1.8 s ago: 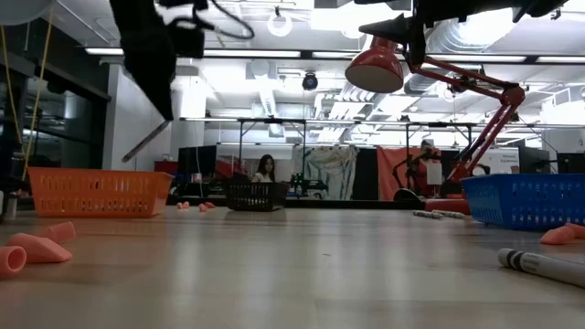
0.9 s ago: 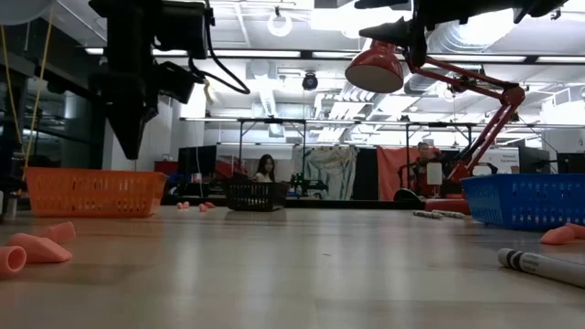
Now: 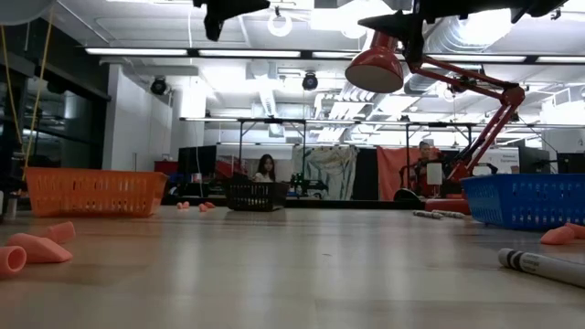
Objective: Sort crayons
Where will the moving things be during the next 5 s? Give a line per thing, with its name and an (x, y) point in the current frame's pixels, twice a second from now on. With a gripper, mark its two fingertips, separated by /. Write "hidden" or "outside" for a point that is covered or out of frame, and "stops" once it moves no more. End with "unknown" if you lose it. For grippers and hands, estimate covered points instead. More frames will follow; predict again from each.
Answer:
robot's right gripper: outside/(356, 23) outside/(353, 23) outside/(350, 18) outside/(350, 15) outside/(347, 11) (577, 77)/outside outside outside outside (547, 94)/(546, 95) (310, 47)/(310, 47)

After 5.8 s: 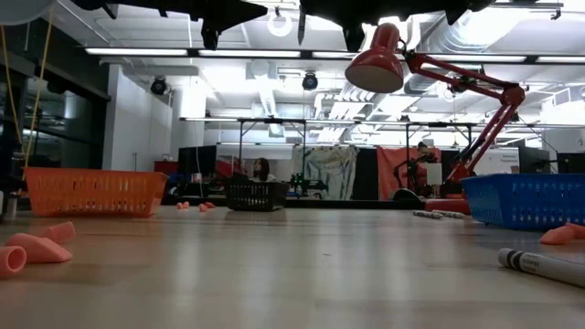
gray crayon: (303, 17) (303, 17) (272, 53) (232, 87) (158, 99) (145, 104) hidden hidden hidden hidden hidden
robot's left gripper: (267, 9)/outside (267, 9)/outside (267, 7)/outside outside outside outside outside outside outside outside outside
robot's right gripper: (301, 8)/(301, 8) (301, 8)/(301, 8) (298, 18)/(298, 18) (235, 87)/(235, 87) (156, 95)/(156, 95) (144, 96)/(144, 96) (140, 91)/(149, 107) (174, 87)/(172, 109) (332, 147)/(323, 168) (443, 136)/(429, 158) outside/(331, 13)

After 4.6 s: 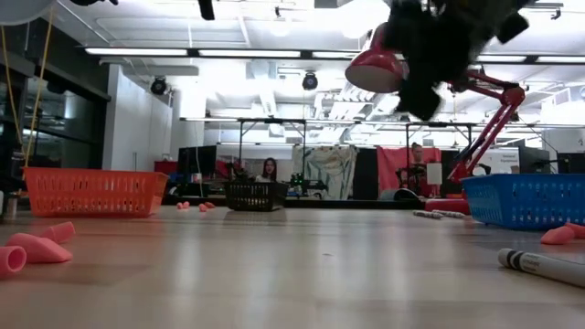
gray crayon: (427, 215) (427, 215) (427, 215) (427, 215) (427, 215) (427, 215) (427, 215) (419, 215) (367, 144) (301, 35) (301, 15)
robot's left gripper: outside outside outside (261, 2)/outside (261, 3)/outside (261, 5)/outside (260, 5)/outside (260, 6)/outside (260, 6)/outside (256, 13)/outside (256, 16)/(256, 3)
robot's right gripper: (396, 99)/(390, 121) outside/(330, 13) outside/(328, 10) outside/(328, 10) (355, 80)/(365, 95) (404, 173)/(422, 176) (414, 217)/(432, 216) (423, 223)/(425, 223) (355, 163)/(355, 164) (297, 15)/(297, 15) (297, 7)/(297, 7)

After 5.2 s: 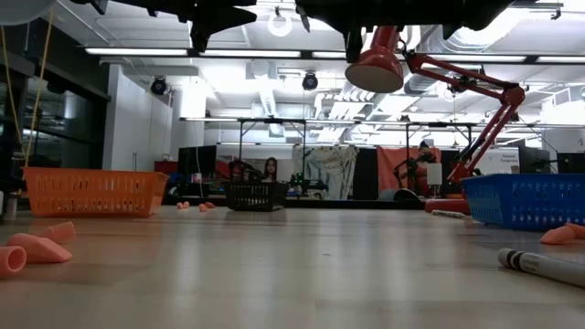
gray crayon: (301, 8) (300, 40) (223, 99) (153, 108) hidden hidden hidden hidden hidden hidden hidden
robot's left gripper: (256, 16)/(256, 3) (257, 7)/outside outside outside outside outside outside outside (273, 34)/(274, 21) (279, 41)/(280, 28) (279, 41)/(280, 28)
robot's right gripper: (297, 7)/(297, 7) (297, 34)/(297, 34) (227, 112)/(227, 112) (137, 103)/(137, 104) (140, 111)/(143, 115) (144, 90)/(150, 107) (259, 109)/(255, 126) (354, 103)/(352, 123) (327, 26)/(327, 43) (327, 25)/(327, 42) (411, 154)/(425, 156)

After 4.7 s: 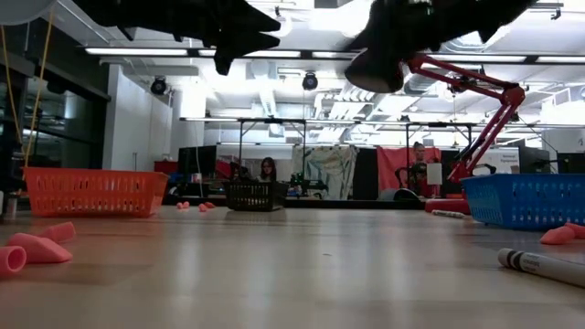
gray crayon: (448, 214) (448, 214) (448, 214) (446, 214) (344, 133) (294, 30) (286, 49) (227, 85) (155, 109) (133, 122) hidden
robot's left gripper: (279, 41)/(280, 28) (279, 42)/(280, 29) (279, 42)/(280, 29) (277, 43)/(278, 30) (241, 24)/(242, 11) (240, 21)/(241, 9) (240, 21)/(242, 9) outside outside stops
robot's right gripper: (331, 56)/(335, 72) (450, 189)/(467, 188) (440, 209)/(458, 210) (450, 221)/(454, 221) (341, 155)/(341, 155) (285, 13)/(285, 13) (285, 15)/(285, 15) (231, 120)/(231, 120) (149, 113)/(149, 114) (131, 119)/(133, 122) (131, 114)/(139, 131)

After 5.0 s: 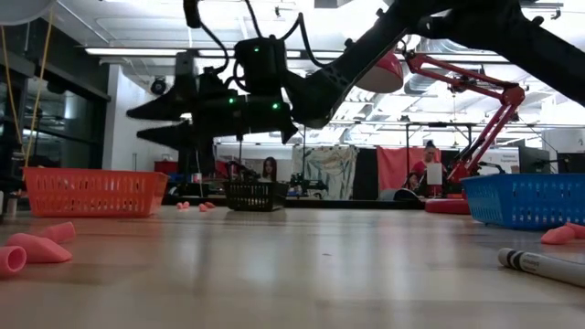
robot's left gripper: outside outside outside outside outside outside outside outside (211, 10)/outside (214, 34)/(215, 19) (234, 22)/(234, 6)
robot's right gripper: (131, 114)/(139, 131) (180, 98)/(183, 115) (230, 114)/(233, 131) (263, 109)/(264, 125) (266, 107)/(269, 124) (264, 109)/(270, 127) (264, 114)/(272, 131) (264, 120)/(274, 135) (304, 134)/(310, 147) (372, 121)/(365, 135) (375, 9)/(371, 40)

